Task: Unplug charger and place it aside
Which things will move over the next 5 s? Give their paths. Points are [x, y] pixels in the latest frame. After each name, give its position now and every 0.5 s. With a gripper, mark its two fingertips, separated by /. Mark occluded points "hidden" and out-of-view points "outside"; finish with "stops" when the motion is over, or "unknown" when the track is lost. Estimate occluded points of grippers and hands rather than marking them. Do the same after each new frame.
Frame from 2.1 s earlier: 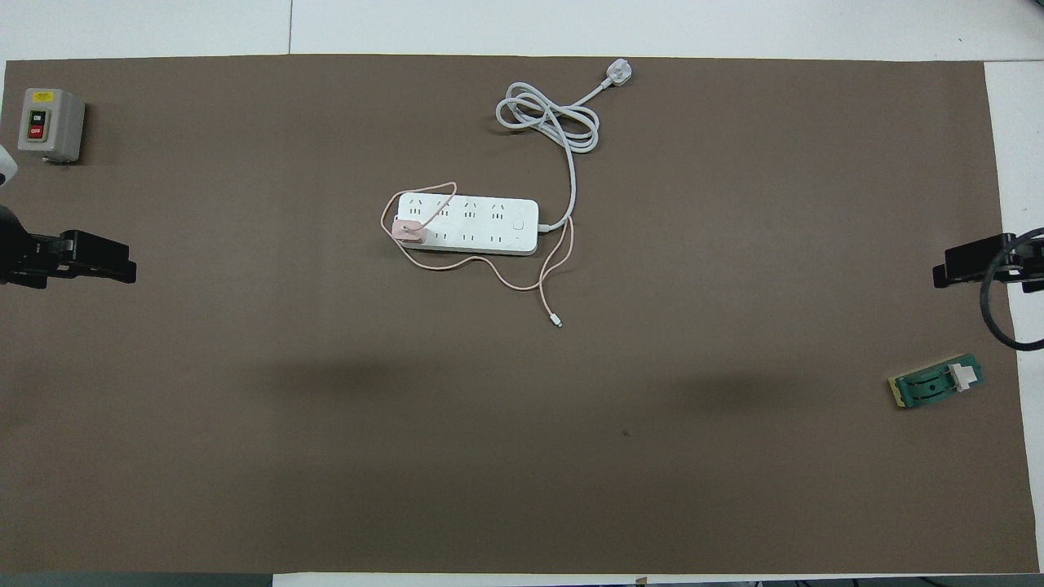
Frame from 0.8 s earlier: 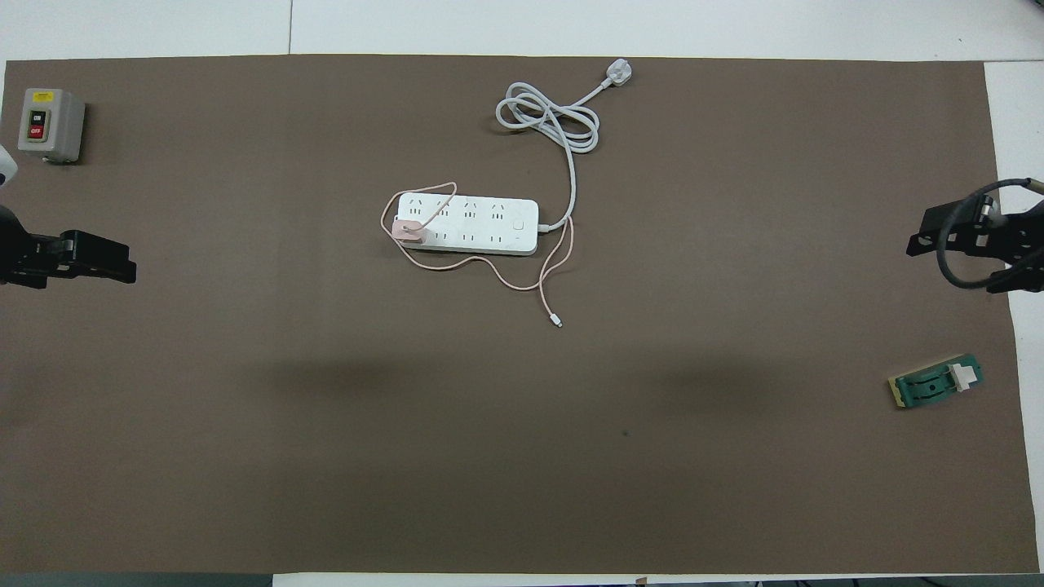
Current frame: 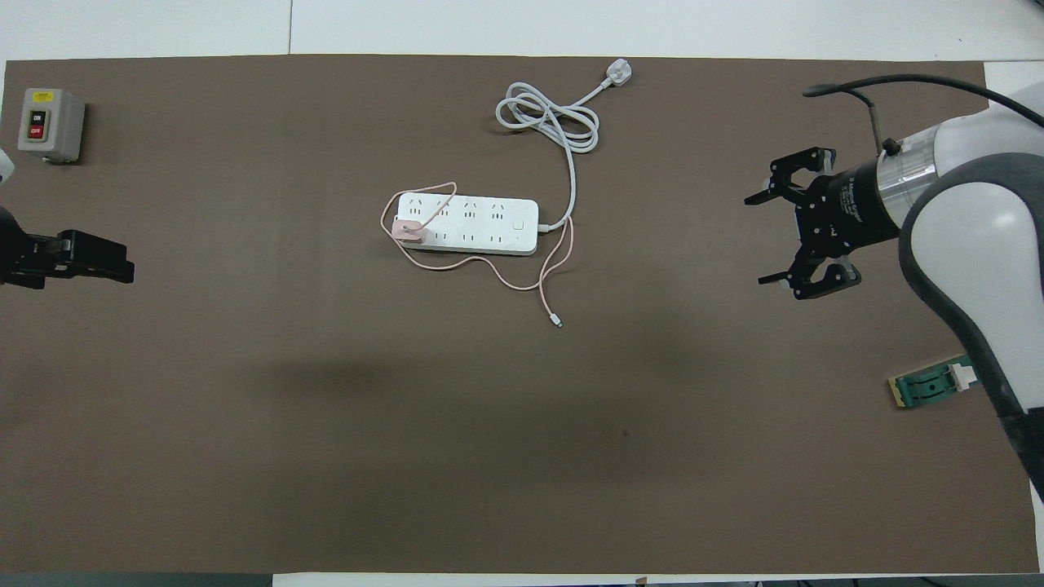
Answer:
robot's left gripper: [123, 272]/[38, 279] [125, 269]/[40, 276] [148, 262]/[65, 278] [172, 231]/[97, 268] [211, 208]/[173, 280] [280, 178]/[263, 246] [335, 157]/[324, 222] [388, 186]/[380, 246] [396, 200]/[389, 259] [406, 214]/[398, 270] [409, 203]/[402, 259]
robot's right gripper: [763, 277]/[749, 205] [645, 250]/[649, 184] [590, 243]/[600, 185] [546, 234]/[551, 174] [502, 238]/[503, 179] [508, 254]/[509, 197] [512, 265]/[510, 209] [530, 256]/[526, 200] [531, 249]/[530, 194] [522, 252]/[522, 196] [523, 252]/[525, 197]

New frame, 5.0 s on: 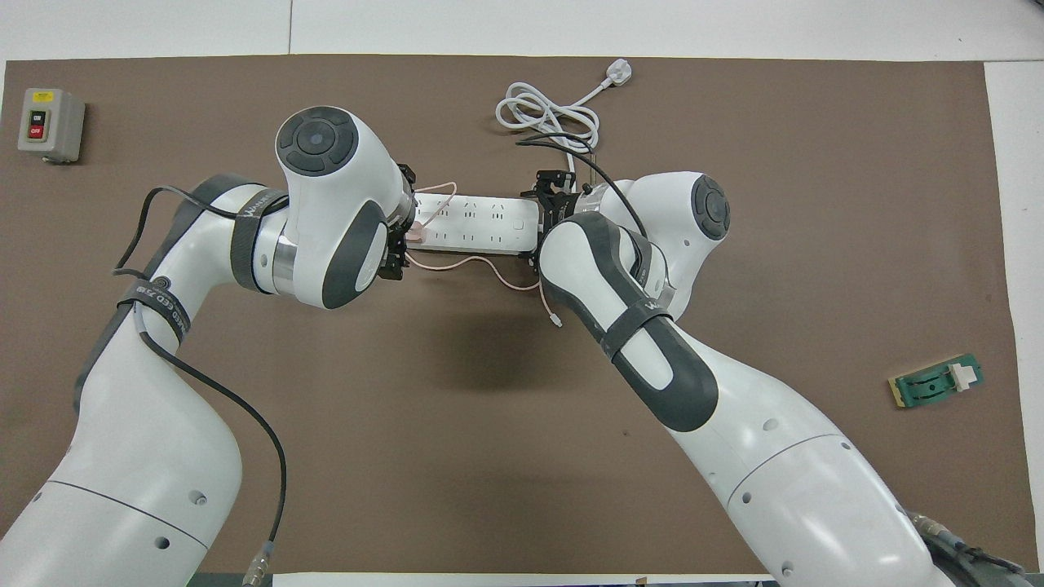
pink charger with cable: [408, 232] [408, 232] [408, 232] [408, 232] [408, 232] [408, 232] [364, 214] [327, 210] [235, 210] [160, 253] [164, 289]
robot's left gripper: [409, 204]/[401, 259] [409, 199]/[403, 254] [409, 199]/[403, 255] [408, 206]/[402, 253] [406, 220]/[402, 238] [405, 220]/[402, 238] [351, 204]/[344, 226] [338, 200]/[326, 219] [247, 200]/[226, 211] [143, 242]/[118, 247] [173, 277]/[153, 280]
robot's right gripper: [523, 252]/[525, 197] [519, 253]/[521, 198] [517, 251]/[519, 199] [517, 251]/[519, 199] [517, 251]/[519, 199] [517, 251]/[519, 199] [517, 251]/[519, 199] [517, 252]/[519, 198] [513, 251]/[514, 196] [515, 242]/[516, 184] [564, 258]/[551, 198]

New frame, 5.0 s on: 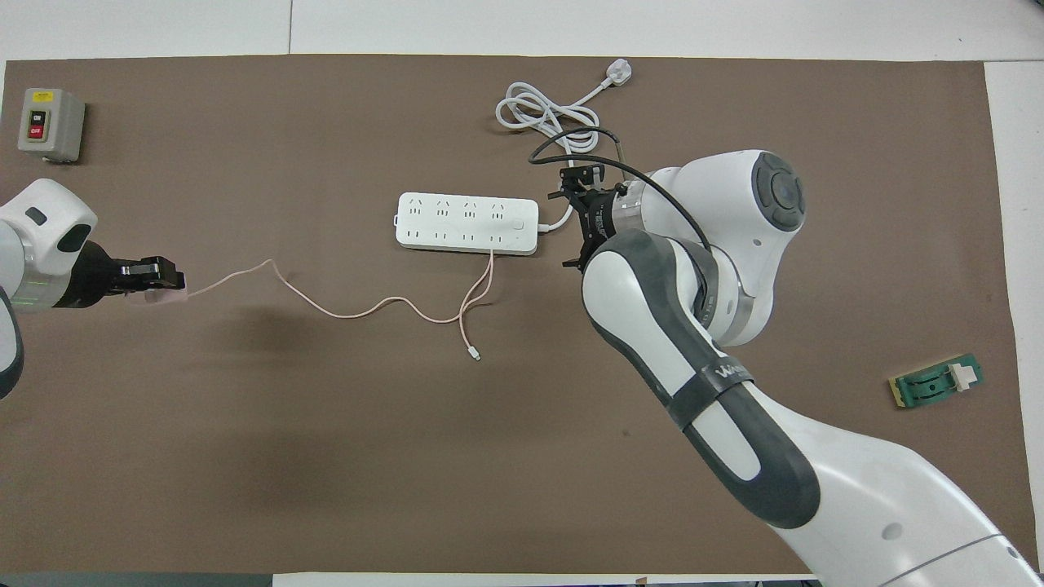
pink charger with cable: [165, 292] [180, 341] [197, 346] [198, 341] [196, 339] stops
robot's left gripper: [178, 279]/[158, 282] [193, 330]/[176, 331] [204, 336]/[190, 338] [206, 325]/[192, 327] [214, 322]/[173, 327] [177, 305]/[132, 307] [101, 275]/[38, 292] [93, 265]/[11, 287] [87, 255]/outside [105, 251]/[16, 267] [109, 254]/[21, 266]
robot's right gripper: [570, 259]/[557, 199] [671, 271]/[648, 207] [712, 268]/[689, 198] [800, 275]/[750, 222] [895, 279]/[826, 244] [913, 274]/[839, 249] [931, 264]/[856, 240] [1002, 250]/[925, 236] [1007, 245]/[929, 239] [1013, 251]/[933, 244] [1012, 259]/[931, 254]

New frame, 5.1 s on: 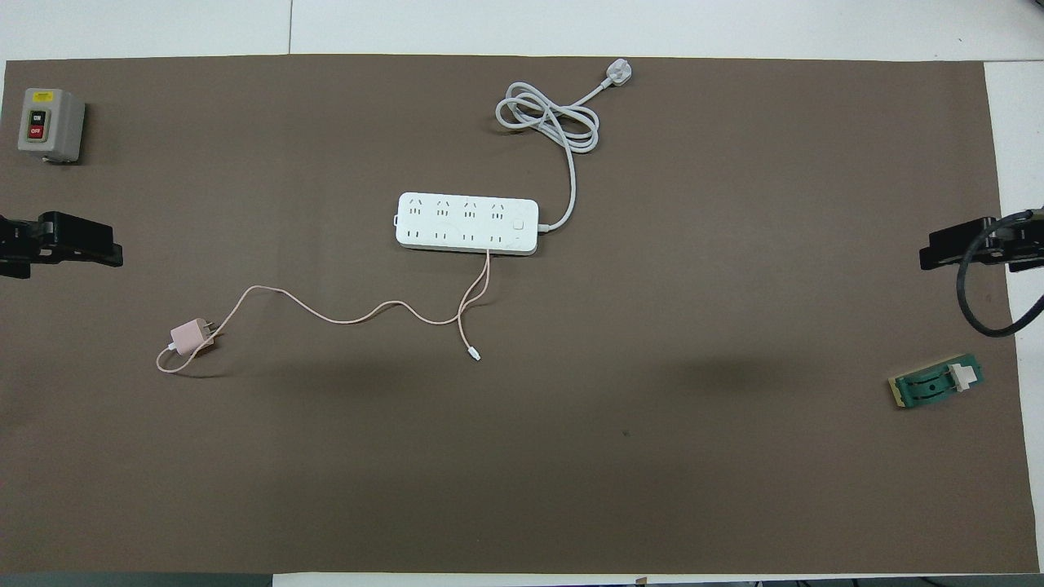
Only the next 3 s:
robot's left gripper: [110, 255]/[23, 267] [131, 257]/[46, 265] [138, 266]/[55, 271] [137, 276]/[54, 279] stops

